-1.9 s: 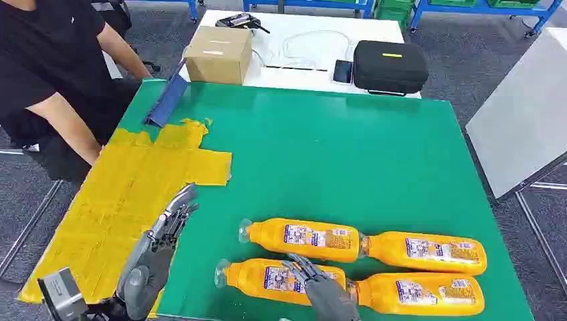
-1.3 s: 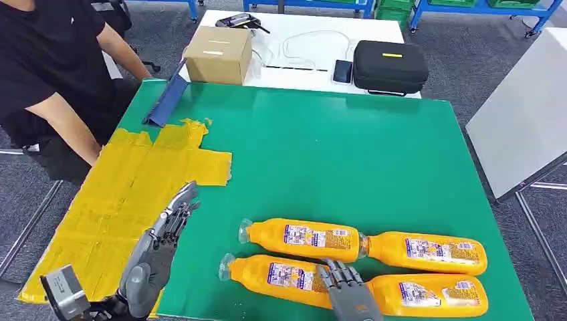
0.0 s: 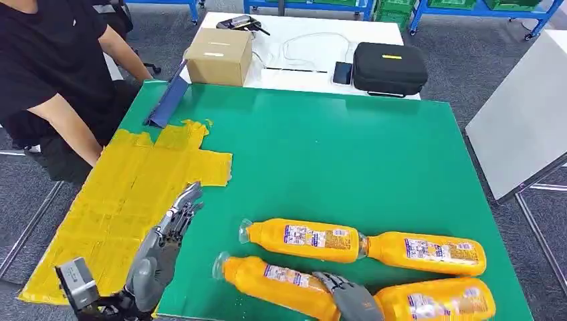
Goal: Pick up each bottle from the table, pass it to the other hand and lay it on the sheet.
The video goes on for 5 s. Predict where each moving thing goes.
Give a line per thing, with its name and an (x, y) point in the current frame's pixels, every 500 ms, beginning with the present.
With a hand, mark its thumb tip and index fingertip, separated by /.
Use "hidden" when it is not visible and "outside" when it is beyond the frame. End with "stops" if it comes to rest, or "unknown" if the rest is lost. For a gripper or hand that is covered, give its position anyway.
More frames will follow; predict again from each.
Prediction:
orange detergent bottle: (282, 286) (290, 250) (275, 236) (246, 240) (218, 248) (196, 254) (188, 261) (172, 268) (170, 270) (173, 267) (171, 247)
left robot hand: (146, 265)/(199, 183) (136, 273)/(178, 196) (149, 281)/(169, 204) (167, 289)/(172, 206) (170, 296)/(181, 202) (172, 302)/(190, 200) (175, 303)/(189, 196) (183, 301)/(196, 193) (186, 301)/(186, 231) (191, 298)/(192, 230) (185, 275)/(195, 226)
right robot hand: (321, 320)/(313, 273) (314, 307)/(327, 253) (304, 300)/(324, 238) (290, 300)/(305, 232) (272, 304)/(281, 236) (257, 307)/(260, 239) (251, 311)/(253, 242) (240, 315)/(237, 247) (239, 316)/(234, 249) (251, 319)/(248, 248) (298, 320)/(309, 243)

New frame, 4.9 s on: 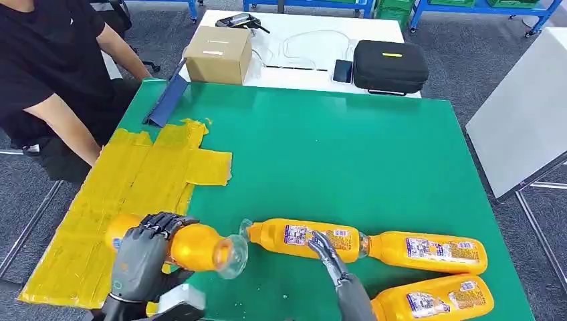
orange detergent bottle: (173, 244) (162, 260) (172, 247) (184, 239) (189, 246) (188, 248) (162, 231) (96, 187) (31, 142) (76, 95) (194, 47)
left robot hand: (186, 273)/(196, 221) (179, 283)/(191, 244) (181, 274)/(193, 233) (187, 272)/(201, 226) (184, 277)/(201, 225) (162, 265)/(185, 207) (146, 256)/(177, 195) (137, 253)/(183, 191) (129, 250)/(190, 186) (127, 247)/(195, 182) (129, 245)/(199, 178)
right robot hand: (297, 320)/(309, 242) (300, 320)/(310, 247) (301, 320)/(309, 249) (305, 320)/(312, 251) (316, 320)/(324, 251) (332, 317)/(340, 247) (340, 308)/(349, 241) (339, 289)/(345, 230) (337, 269)/(342, 219) (333, 261)/(337, 217) (328, 260)/(330, 222)
person's right hand: outside outside outside outside outside outside (152, 203)/(131, 225) (95, 177)/(87, 194) (37, 151)/(43, 162) (82, 107)/(94, 114) (195, 51)/(209, 54)

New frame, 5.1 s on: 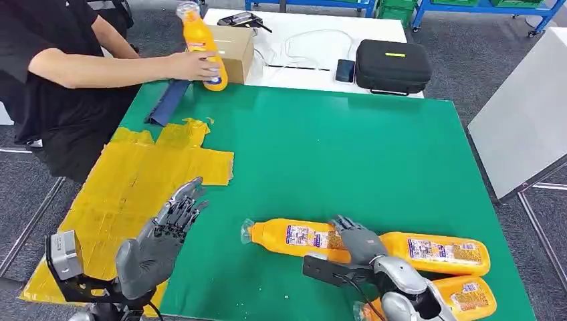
orange detergent bottle: (203, 49) (212, 57) stops
orange detergent bottle: (302, 239) (302, 239) (303, 237) (306, 232) (304, 190) (254, 211) (223, 236) (197, 250) (179, 256) (172, 256) (180, 250)
left robot hand: (129, 245)/(200, 178) (130, 244)/(204, 178) (132, 241)/(207, 177) (133, 239)/(205, 177) (144, 264)/(194, 187) (170, 273)/(184, 194) (187, 289)/(194, 188) (174, 292)/(191, 176) (166, 294)/(190, 180) (163, 295)/(175, 215) (191, 282)/(192, 214)
right robot hand: (328, 260)/(330, 221) (326, 258)/(328, 219) (325, 258)/(328, 221) (325, 259)/(333, 223) (320, 246)/(341, 197) (288, 261)/(299, 200) (269, 279)/(271, 215) (252, 292)/(248, 224) (241, 298)/(234, 227) (237, 298)/(229, 226) (246, 304)/(241, 224)
person's right hand: (202, 51)/(217, 54) (195, 48)/(208, 49) (130, 14)/(139, 11) (115, 29)/(125, 34) (113, 37)/(125, 41) (113, 36)/(125, 41) (112, 40)/(122, 44) (116, 47)/(126, 51) (128, 59)/(137, 63) (137, 69)/(146, 74) (140, 69)/(148, 74)

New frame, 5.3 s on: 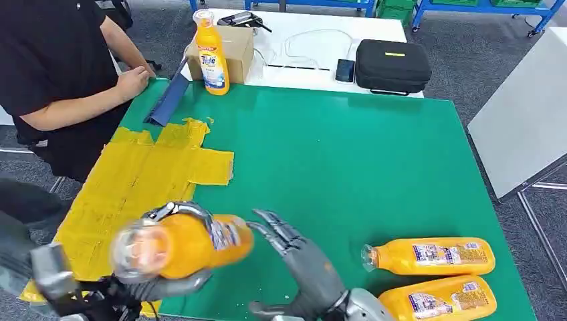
orange detergent bottle: (212, 57) (212, 57) (212, 57) (219, 60) (223, 62) (220, 60) (215, 57) stops
orange detergent bottle: (184, 246) (157, 239) (152, 251) (169, 251) (177, 245) (176, 251) (174, 259) (177, 259) (136, 243) (122, 175) (118, 96)
left robot hand: (207, 274)/(202, 213) (175, 269)/(187, 219) (177, 279)/(189, 236) (190, 280)/(205, 243) (195, 269)/(211, 226) (198, 268)/(210, 221) (201, 270)/(208, 226) (167, 267)/(192, 213) (120, 273)/(173, 203) (105, 278)/(169, 202) (99, 283)/(168, 203)
right robot hand: (252, 308)/(248, 223) (330, 312)/(358, 238) (339, 316)/(365, 242) (342, 320)/(364, 244) (345, 320)/(364, 245) (349, 320)/(367, 246) (355, 320)/(374, 250) (370, 320)/(388, 270) outside outside outside
person's right hand: (141, 68)/(149, 74) (142, 68)/(151, 74) (142, 68)/(151, 74) (150, 71)/(159, 76) (155, 73)/(163, 77) (143, 74)/(150, 80) (122, 84)/(128, 90) (147, 187)/(138, 215) (126, 213)/(111, 239) (123, 164)/(119, 185) (129, 102)/(139, 118)

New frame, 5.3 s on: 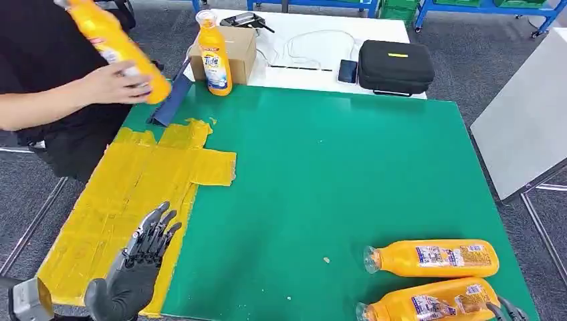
orange detergent bottle: (115, 48) (205, 67) (206, 68) (208, 69) (210, 70) stops
orange detergent bottle: (432, 303) (432, 303) (432, 303) (432, 303) (432, 303) (432, 303) (432, 303) (432, 303) (430, 303) (435, 317) (434, 319)
left robot hand: (96, 286)/(167, 203) (93, 285)/(167, 201) (94, 283)/(168, 201) (95, 280)/(170, 201) (96, 278)/(171, 200) (96, 279)/(173, 200) (96, 279)/(174, 200) (100, 274)/(180, 196) (105, 266)/(183, 193) (107, 258)/(188, 185) (108, 254)/(190, 184)
right robot hand: (474, 320)/(487, 303) (456, 320)/(467, 300) (458, 320)/(468, 299) (459, 320)/(470, 299) (461, 320)/(472, 294) (467, 320)/(477, 284) (473, 320)/(481, 273) (451, 320)/(453, 270) (439, 320)/(434, 277) (436, 320)/(431, 294) (439, 320)/(438, 304)
person's right hand: (133, 64)/(151, 78) (209, 75)/(221, 78) outside outside outside outside outside outside outside outside outside

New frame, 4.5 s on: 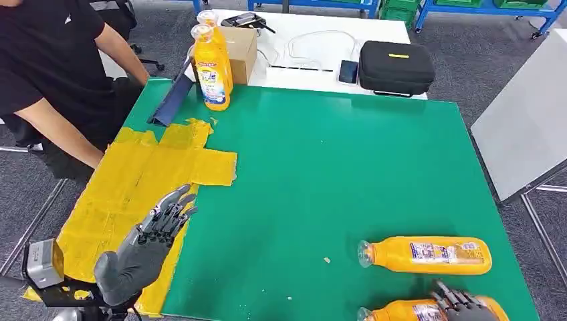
orange detergent bottle: (435, 317) (434, 319) (415, 318) (366, 306) (389, 256) (366, 232) (320, 218) (285, 204) (263, 206) (242, 208) (233, 211)
left robot hand: (107, 258)/(188, 185) (108, 254)/(190, 184) (105, 264)/(184, 192) (102, 289)/(181, 207) (124, 295)/(193, 203) (163, 291)/(206, 191) (194, 284)/(210, 173) (211, 278)/(208, 158) (216, 267)/(210, 151) (220, 255)/(213, 145) (226, 247)/(217, 144)
right robot hand: (436, 320)/(431, 294) (439, 320)/(438, 304) (425, 320)/(432, 304) (371, 313)/(368, 286) (363, 275)/(403, 243) (343, 261)/(386, 213) (315, 251)/(340, 193) (291, 236)/(302, 178) (277, 236)/(277, 179) (263, 236)/(252, 180) (257, 237)/(241, 182)

